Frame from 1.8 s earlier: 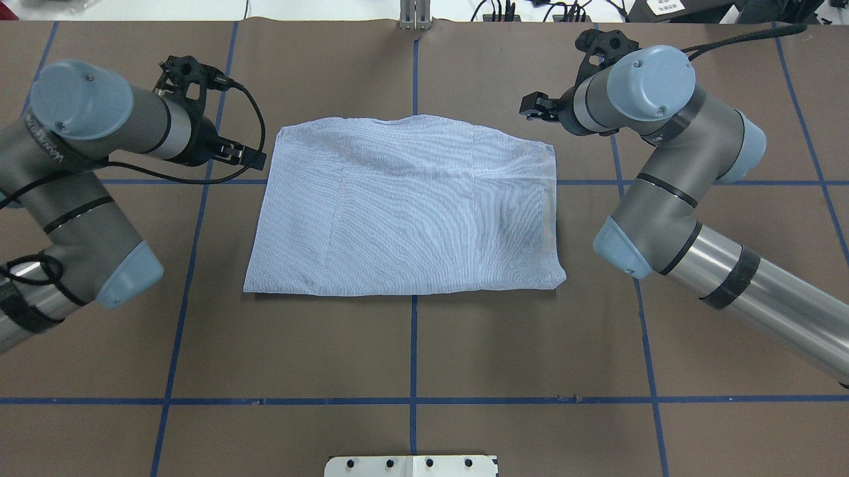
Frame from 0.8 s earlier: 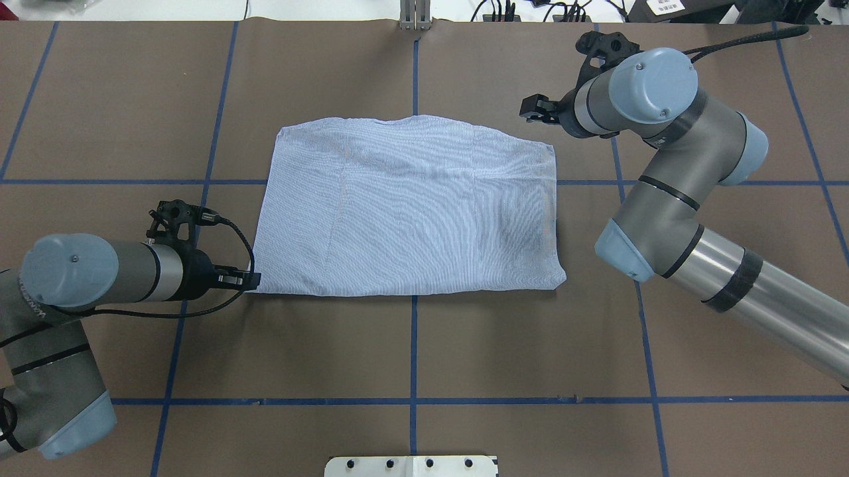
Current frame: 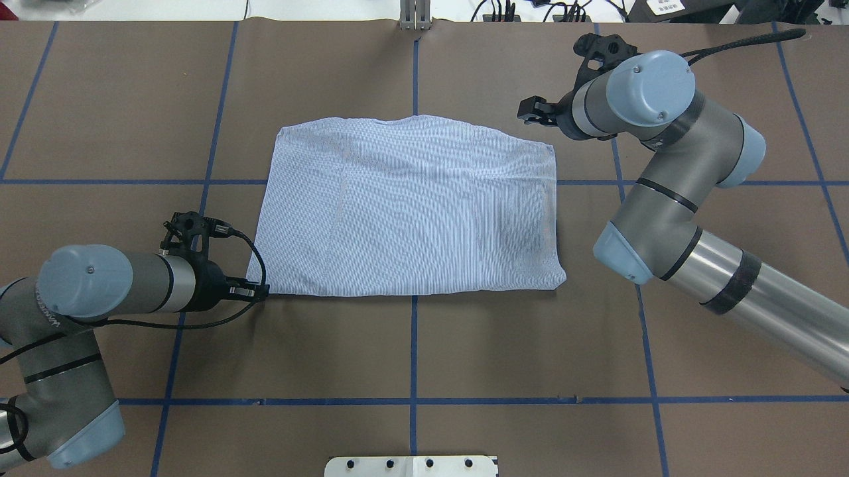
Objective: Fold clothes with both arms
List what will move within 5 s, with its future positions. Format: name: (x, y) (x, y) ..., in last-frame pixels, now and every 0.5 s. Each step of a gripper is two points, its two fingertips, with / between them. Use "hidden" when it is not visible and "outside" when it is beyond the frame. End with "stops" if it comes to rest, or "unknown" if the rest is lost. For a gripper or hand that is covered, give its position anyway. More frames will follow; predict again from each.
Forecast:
light blue striped shirt: (407, 208) (407, 208) (407, 208) (407, 208) (407, 208) (407, 208) (407, 208) (407, 208) (407, 208) (403, 206) (381, 195)
robot's left gripper: (246, 285)/(268, 290) (254, 291)/(271, 295) (258, 279)/(258, 279) (236, 255)/(250, 257) (226, 255)/(255, 261) (233, 257)/(261, 263) (242, 269)/(267, 274) (251, 286)/(276, 292) (265, 289)/(270, 290) (254, 265)/(255, 266) (208, 181)/(208, 182)

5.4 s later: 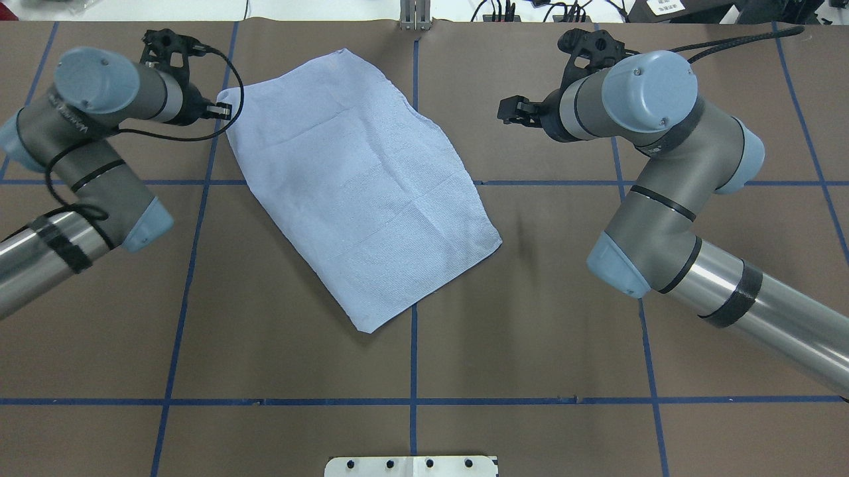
robot's left gripper: (221, 115)/(222, 115) (255, 84)/(256, 84) (230, 91)/(259, 100) (208, 96)/(249, 109) stops
robot's right gripper: (507, 118)/(555, 130) (492, 130)/(540, 142) (465, 146)/(513, 163) (441, 191)/(486, 215) (433, 216)/(473, 241) (433, 222)/(462, 243) (441, 227)/(470, 247) (442, 233)/(469, 252) (446, 237)/(457, 246) (449, 240)/(449, 240) (453, 231)/(461, 236)

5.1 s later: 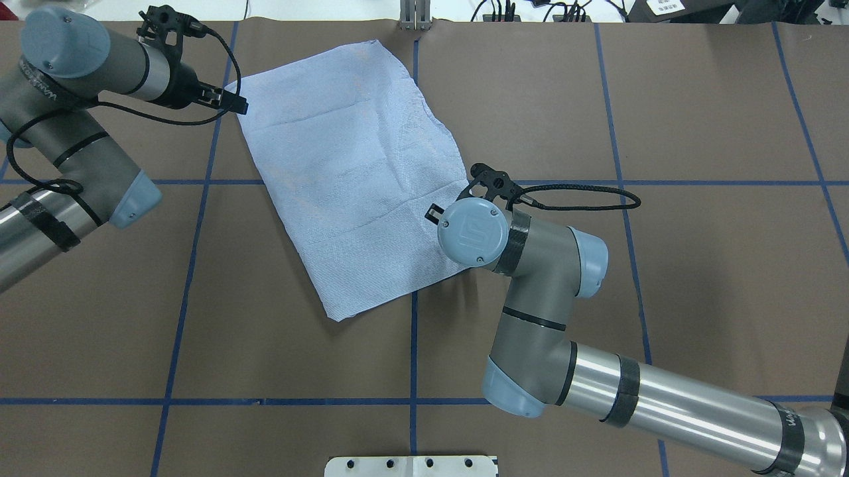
robot's left gripper: (205, 97)/(246, 109) (205, 96)/(246, 109) (205, 96)/(246, 109) (205, 96)/(246, 109) (205, 96)/(246, 109) (206, 95)/(247, 108) (199, 122)/(242, 123) (243, 221)/(281, 201) (283, 266)/(303, 245) (308, 299)/(325, 280) (319, 323)/(338, 304)
robot's right gripper: (454, 229)/(467, 237) (444, 225)/(484, 249) (440, 231)/(479, 255) (440, 233)/(474, 256) (444, 237)/(459, 248) (442, 238)/(444, 240) (437, 233)/(439, 235) (437, 229)/(439, 231) stops

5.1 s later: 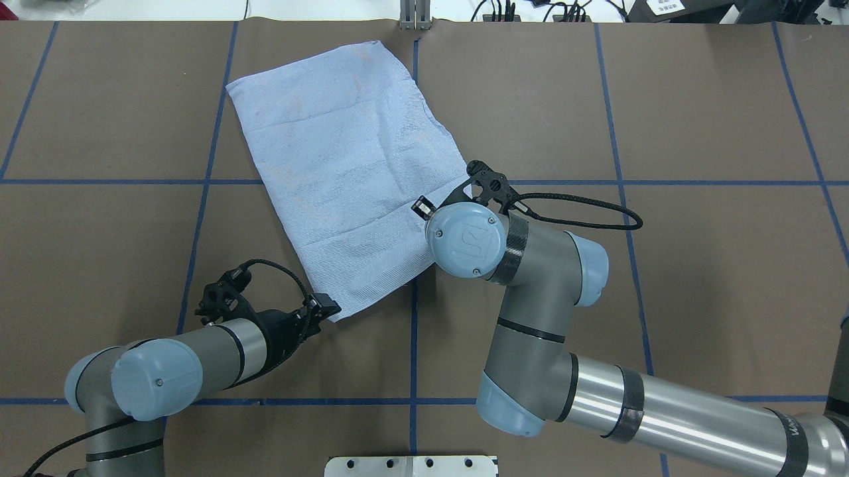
light blue striped shirt: (356, 175) (356, 175) (359, 177) (375, 189) (411, 234) (426, 249) (417, 232) (418, 227) (419, 222) stops
robot's left gripper: (319, 325)/(338, 306) (330, 322)/(346, 306) (337, 313)/(344, 307) (353, 303)/(354, 303) (356, 309)/(357, 309) (331, 295)/(331, 294) (331, 232)/(332, 231) (337, 176)/(338, 176) (342, 150)/(343, 150) (338, 151)/(339, 150) (333, 148)/(351, 144)
robot's right gripper: (441, 226)/(443, 227) (441, 225)/(443, 227) (443, 226)/(445, 227) (465, 239)/(467, 240) (484, 297)/(487, 298) (495, 303)/(497, 305) (473, 236)/(475, 238) (468, 194)/(471, 196) (457, 181)/(459, 182) (464, 181)/(466, 182) (453, 161)/(482, 170)

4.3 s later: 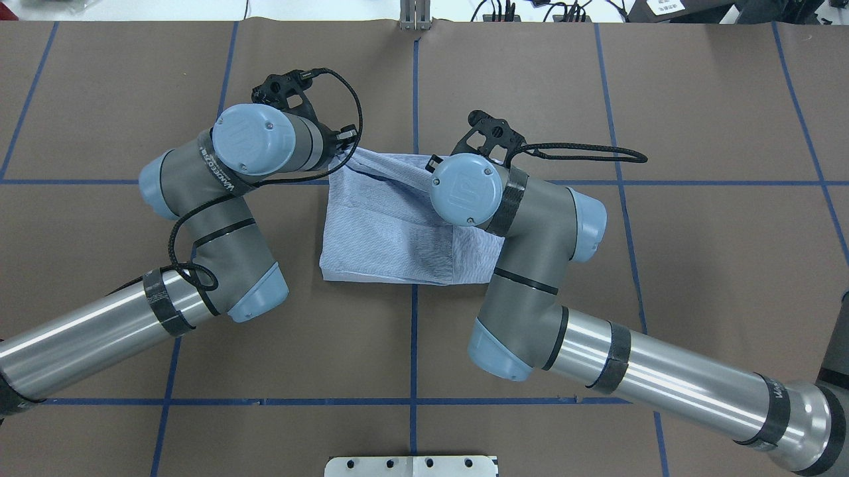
robot's left gripper: (339, 149)/(340, 149) (344, 148)/(345, 148) (280, 134)/(320, 131) (119, 84)/(176, 101) outside outside outside outside stops
robot's right gripper: (462, 181)/(464, 182) (459, 176)/(472, 181) (475, 132)/(524, 140) (649, 88)/(704, 80) outside outside outside outside outside stops

